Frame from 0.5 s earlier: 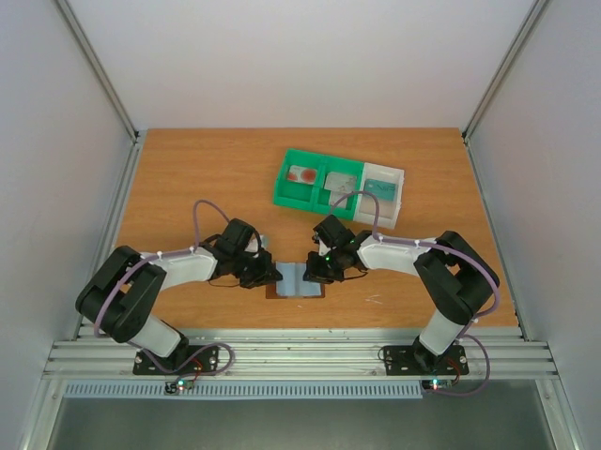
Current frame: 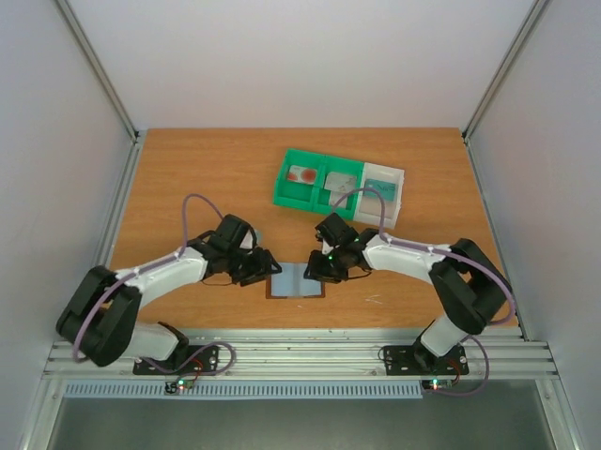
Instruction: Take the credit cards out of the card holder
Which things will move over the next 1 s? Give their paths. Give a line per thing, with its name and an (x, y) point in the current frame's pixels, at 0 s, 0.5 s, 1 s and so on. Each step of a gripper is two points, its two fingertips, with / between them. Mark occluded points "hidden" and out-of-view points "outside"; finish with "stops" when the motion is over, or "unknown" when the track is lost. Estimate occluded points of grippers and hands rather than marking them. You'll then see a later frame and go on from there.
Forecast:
robot's left gripper: (265, 277)/(281, 270) (226, 239)/(260, 234) (196, 230)/(232, 227)
robot's right gripper: (305, 276)/(316, 278) (309, 237)/(341, 240) (343, 224)/(377, 227)

